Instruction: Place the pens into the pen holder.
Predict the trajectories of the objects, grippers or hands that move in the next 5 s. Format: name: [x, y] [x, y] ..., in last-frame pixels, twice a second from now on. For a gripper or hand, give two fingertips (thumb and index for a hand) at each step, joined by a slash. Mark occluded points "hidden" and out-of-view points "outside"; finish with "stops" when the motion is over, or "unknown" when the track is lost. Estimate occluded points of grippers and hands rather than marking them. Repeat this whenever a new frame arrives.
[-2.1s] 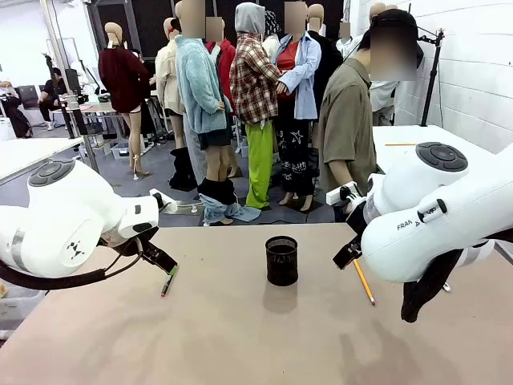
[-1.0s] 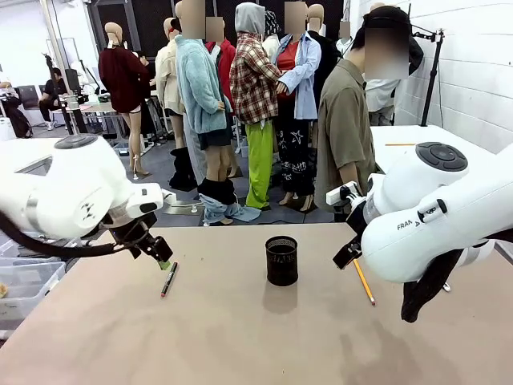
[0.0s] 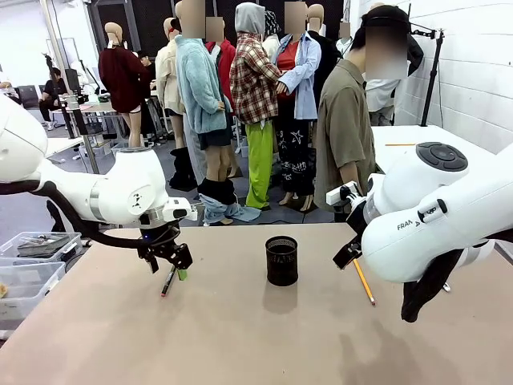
black marker with red end: [169, 280] [170, 278] [172, 277] [184, 259] [215, 217] [242, 187] [260, 201] [278, 215] [289, 227] [289, 236] [285, 247]
hand on the left: outside outside outside outside outside outside outside outside [412, 150]/[419, 149] [420, 129]/[427, 125] [414, 134]/[419, 130]
robot's left gripper: [182, 278]/[156, 271] [178, 283]/[161, 279] [171, 284]/[166, 283] [175, 270]/[172, 269] [213, 221]/[211, 219] [242, 200]/[241, 199] [280, 220]/[280, 218] [286, 230]/[286, 228] [288, 233]/[288, 231] [290, 243]/[289, 242] [284, 237]/[280, 231]

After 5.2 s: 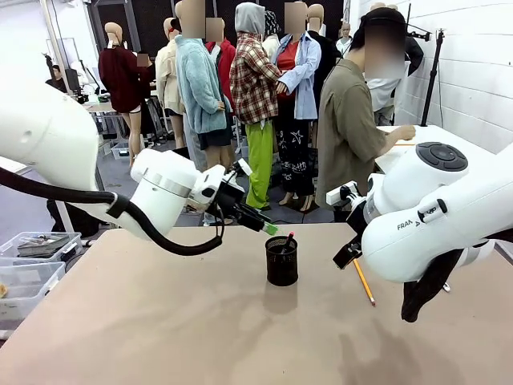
yellow pencil: [401, 144] [401, 144] [401, 144] [401, 144] [401, 144] hidden hidden hidden hidden [388, 148] [354, 152]
pen with blue cap: hidden hidden hidden hidden hidden hidden hidden hidden hidden [390, 148] [356, 154]
hand on the left: [412, 136]/[415, 132] [412, 152]/[418, 151] [409, 132]/[415, 129] [395, 137]/[399, 134] [405, 137]/[409, 136] [411, 140]/[416, 139] [414, 144]/[419, 143] [406, 144]/[411, 144] [398, 144]/[403, 144] [315, 207]/[312, 213] [280, 208]/[277, 213]
hand on the right: [386, 133]/[390, 136] [390, 133]/[394, 137] outside [390, 128]/[394, 133] outside outside outside outside outside [394, 143]/[398, 148] [361, 147]/[363, 156]
robot's left gripper: [273, 230]/[267, 221] [193, 225]/[180, 211] [124, 242]/[102, 229] [110, 245]/[81, 234] stops
robot's right gripper: [365, 247]/[339, 265] [365, 247]/[339, 265] [365, 247]/[339, 265] [365, 247]/[339, 265] [365, 247]/[339, 265] [365, 247]/[339, 265] [365, 247]/[339, 265] [365, 247]/[339, 265] [367, 247]/[342, 264] [398, 243]/[371, 256] [439, 260]/[410, 269]

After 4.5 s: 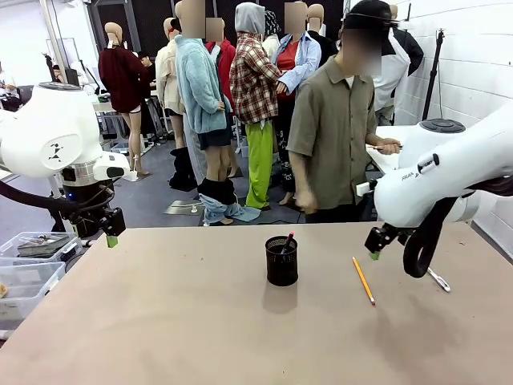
white pen: [433, 275] [433, 275] [433, 275] [433, 275] [429, 272] [419, 265] [382, 244] [354, 230] [340, 227] [392, 221] [462, 233]
yellow pencil: [388, 148] [354, 152] [334, 161] [333, 178] [322, 184] [313, 190] [313, 191] [308, 191] [298, 190] [286, 216] hidden
pen with blue cap: [390, 148] [356, 154] [337, 163] [334, 180] [324, 187] [315, 192] [317, 193] [310, 194] [292, 193] [281, 220] hidden
pen with beige end: hidden [356, 154] [337, 163] [334, 180] [324, 186] [316, 191] [317, 192] [310, 194] [291, 195] [279, 221] [279, 253]
hand on the left: [315, 207]/[312, 213] [280, 208]/[277, 213] [268, 213]/[266, 219] [265, 221]/[263, 229] [251, 231]/[247, 239] [239, 238]/[235, 247] [239, 239]/[235, 248] [241, 239]/[237, 247] [245, 236]/[242, 244] stops
hand on the right: [394, 143]/[398, 148] [361, 147]/[363, 156] [341, 156]/[337, 165] [325, 177]/[334, 185] [315, 184]/[325, 192] [306, 190]/[319, 198] [307, 191]/[321, 199] [301, 188]/[312, 197] [284, 179]/[288, 189] [266, 209]/[271, 217] [265, 215]/[267, 224]
robot's right gripper: [398, 243]/[371, 256] [439, 260]/[410, 269] [450, 272]/[421, 280] [440, 272]/[423, 277] [435, 275]/[431, 276] [420, 262]/[418, 264] [387, 240]/[387, 242] [350, 230]/[351, 233] [337, 228]/[338, 231] [381, 223]/[383, 226] [467, 238]/[469, 240]

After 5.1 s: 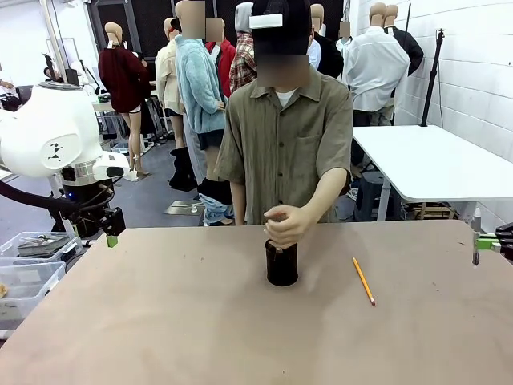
white pen: [476, 236] [430, 213] [386, 194] [352, 196] [319, 198] [291, 202] [285, 216] [279, 229] [280, 232] [279, 244] [279, 253]
hand on the left: [244, 235]/[241, 244] [241, 237]/[238, 246] [239, 238]/[235, 247] [240, 238]/[236, 247] [241, 238]/[237, 246] [242, 237]/[239, 246] [247, 235]/[244, 244] [252, 233]/[249, 241] [253, 231]/[250, 240] stops
hand on the right: [265, 214]/[267, 225] [305, 225]/[308, 234] [337, 233]/[341, 242] [336, 233]/[340, 242] [335, 233]/[339, 242] [335, 233]/[339, 241] outside outside outside outside [343, 221]/[347, 231]
robot's right gripper: [472, 240]/[474, 243] [447, 221]/[447, 224] [371, 189]/[371, 191] [303, 185]/[302, 187] [291, 201]/[290, 203] [291, 202]/[290, 204] [281, 215]/[280, 217] [278, 231]/[277, 232] [278, 234]/[278, 236] [290, 225]/[288, 234] [334, 206]/[329, 218]

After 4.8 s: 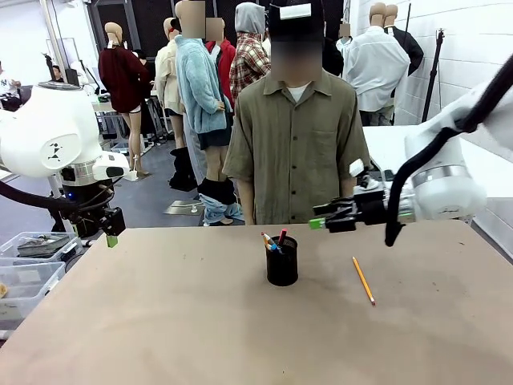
yellow pencil: [364, 281] [364, 281] [364, 281] [364, 281] [364, 281] [364, 281] [364, 280] [363, 280] [362, 277] [352, 259] [324, 233]
robot's right gripper: [311, 213]/[308, 225] [363, 202]/[354, 214] [385, 211]/[369, 220] [394, 224]/[374, 232] [367, 241]/[347, 249] [369, 260]/[347, 267] [372, 272]/[348, 278] [366, 277]/[355, 280] [361, 278]/[358, 278] [354, 258]/[352, 259] [307, 224]/[306, 225]

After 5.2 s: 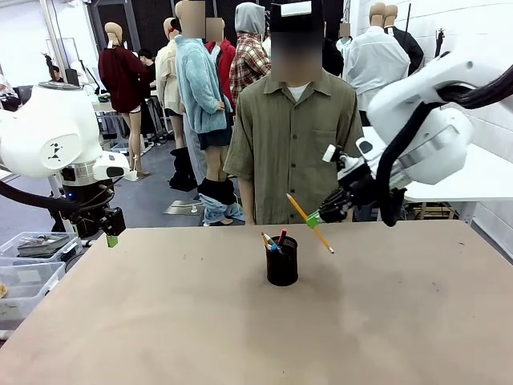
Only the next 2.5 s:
yellow pencil: [310, 223] [297, 217] [281, 207] [277, 218] [277, 236] [281, 251]
hand on the left: [256, 229]/[252, 238] [256, 229]/[252, 238] [256, 229]/[252, 238] [255, 229]/[251, 238] [258, 226]/[253, 236] [263, 221]/[256, 233]
robot's right gripper: [309, 224]/[309, 225] [293, 213]/[293, 214] [279, 205]/[279, 206] [272, 215]/[272, 216] [275, 227]/[275, 228] [280, 226]/[280, 232]

